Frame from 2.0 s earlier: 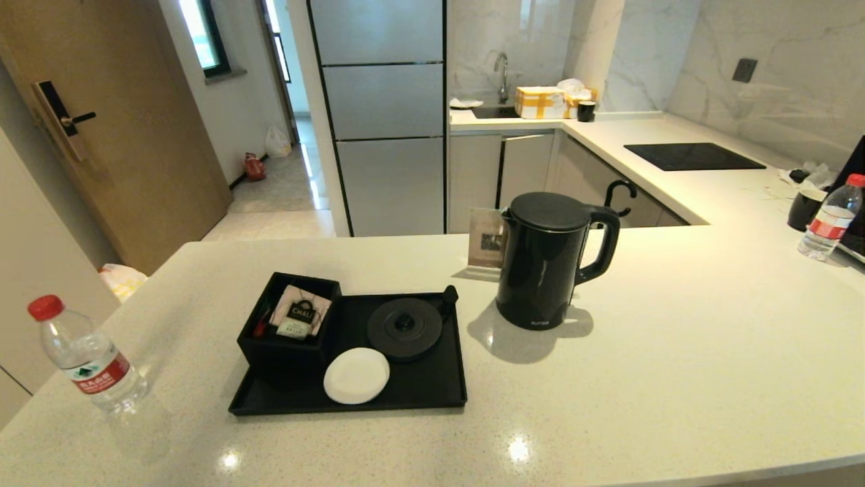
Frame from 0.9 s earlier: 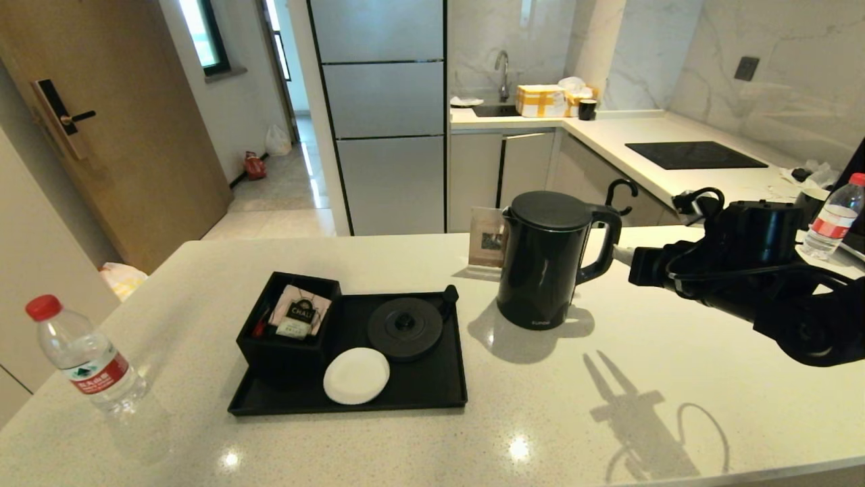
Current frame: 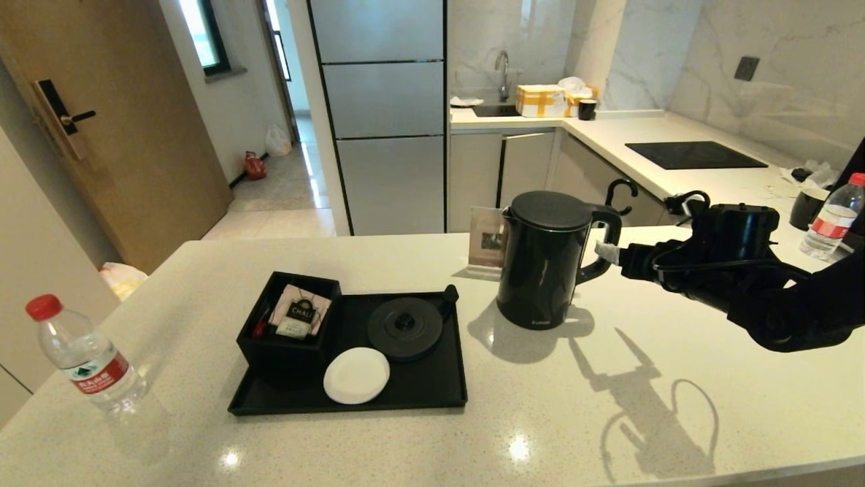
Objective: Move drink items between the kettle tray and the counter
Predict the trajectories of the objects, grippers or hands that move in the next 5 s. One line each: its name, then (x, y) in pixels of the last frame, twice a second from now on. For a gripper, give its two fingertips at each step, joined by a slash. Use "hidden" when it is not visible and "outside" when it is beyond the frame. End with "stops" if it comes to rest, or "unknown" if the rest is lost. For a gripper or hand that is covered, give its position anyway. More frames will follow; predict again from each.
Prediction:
black electric kettle: (549, 258) (549, 258) (549, 258) (550, 257) (556, 256) (533, 252) (507, 250) (456, 254) (416, 260) (409, 265) (408, 266)
robot's right gripper: (593, 246)/(634, 249) (585, 229)/(630, 232) (578, 228)/(624, 230) (588, 231)/(611, 232) (593, 233)/(604, 233) (581, 227)/(592, 227) (547, 215)/(559, 215) (497, 212)/(509, 211) (463, 220)/(476, 219) (459, 223)/(472, 222) (459, 226)/(472, 225)

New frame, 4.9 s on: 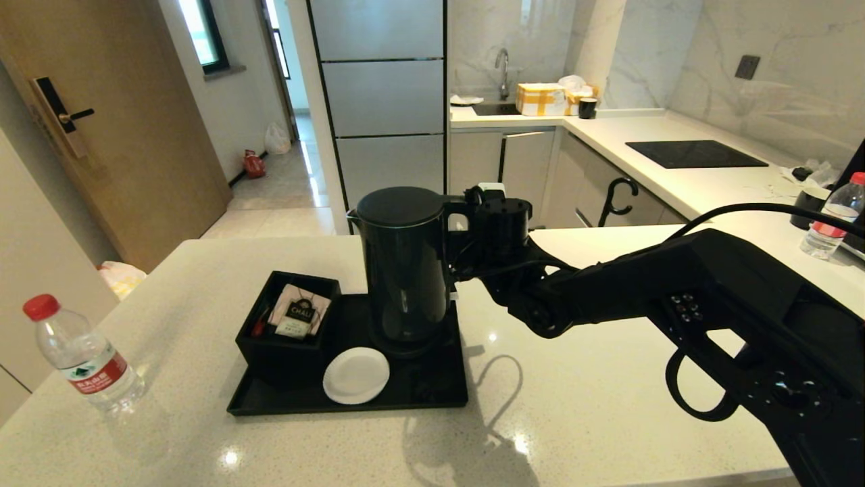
robot's right gripper: (459, 225)/(472, 225) (457, 229)/(470, 229) (458, 231)/(470, 231) (456, 232)/(473, 230) (446, 243)/(486, 239) (438, 250)/(488, 242) (450, 252)/(503, 245) (463, 253)/(514, 246) (549, 215)/(555, 215) (860, 225)/(862, 226) outside

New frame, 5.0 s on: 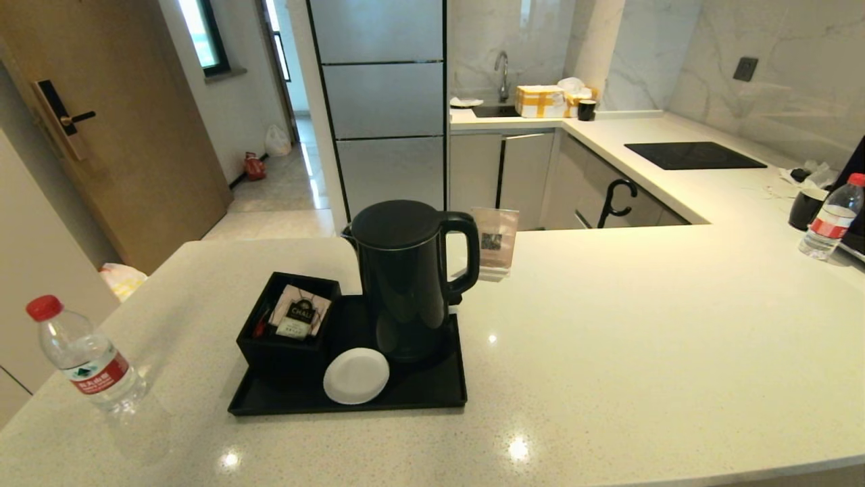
robot's left gripper: outside outside outside outside outside outside (17, 414)/(22, 412) (14, 427)/(62, 406) (7, 429)/(92, 392) (24, 399)/(115, 362) (27, 404)/(122, 366)

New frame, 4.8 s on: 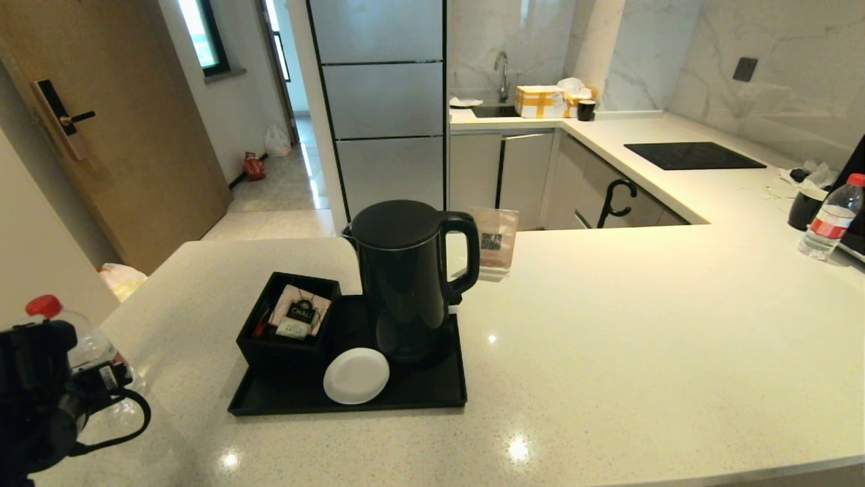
water bottle with red cap: (92, 360) (92, 360) (92, 360) (92, 360) (92, 360) (92, 360) (92, 360) (91, 359) (83, 345) (55, 347) (64, 392)
robot's left gripper: (27, 403)/(121, 366) (27, 405)/(123, 366) (21, 357)/(118, 327) (12, 331)/(109, 305) (19, 338)/(114, 312) (33, 352)/(124, 326) (58, 344)/(105, 330) (59, 344)/(104, 331) (45, 321)/(95, 309) (19, 291)/(82, 280) (17, 351)/(75, 351)

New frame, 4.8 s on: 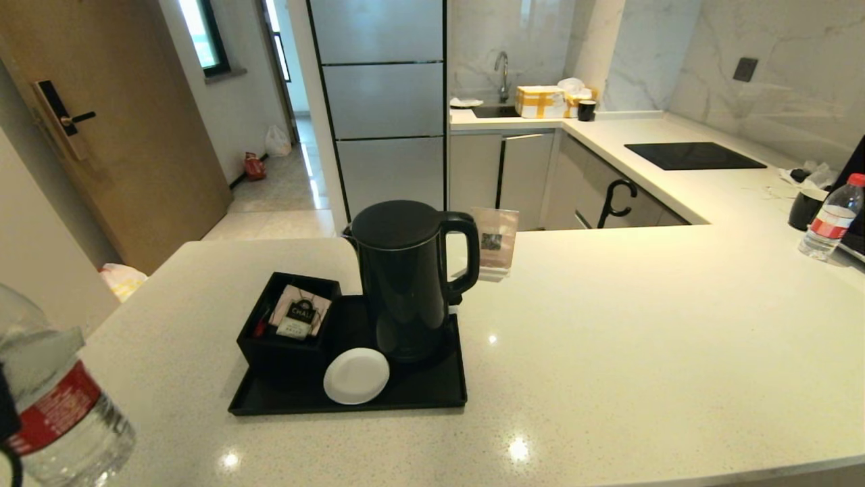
water bottle with red cap: (38, 380) (105, 405) (186, 368) (229, 349) (271, 329) (312, 312) (329, 322) (346, 332) (354, 337) stops
robot's left gripper: (18, 334)/(78, 331) (131, 361)/(169, 369) (199, 327)/(234, 332) (278, 280)/(313, 286) (298, 279)/(335, 283) (304, 285)/(341, 290) (313, 282)/(349, 286) (340, 302)/(373, 305) (342, 306)/(374, 309) (334, 306)/(381, 310) (329, 305)/(387, 310)

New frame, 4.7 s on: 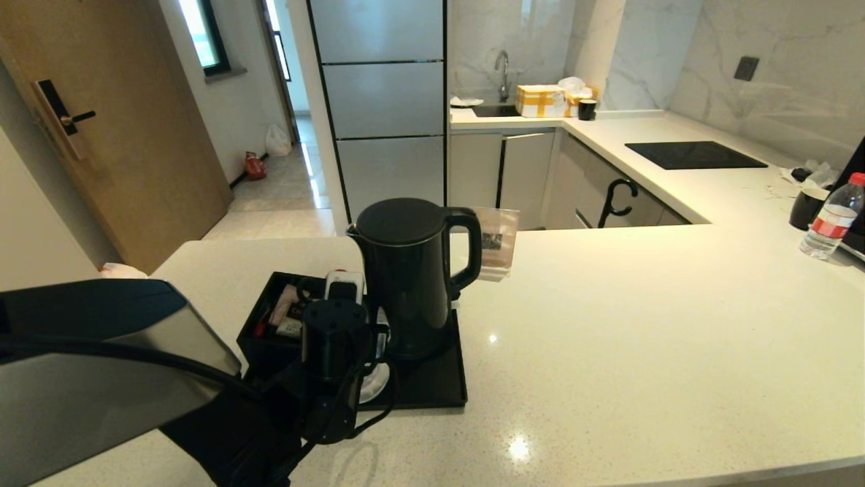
water bottle with red cap: (353, 338) (350, 337) (347, 335) (347, 335) (347, 335) (341, 336) stops
robot's left gripper: (331, 305)/(384, 310) (317, 314)/(380, 320) (306, 325)/(375, 333) (304, 325)/(375, 332) (304, 325)/(375, 332) (303, 325)/(374, 333) (174, 313)/(274, 317) (47, 332)/(171, 329) outside outside outside

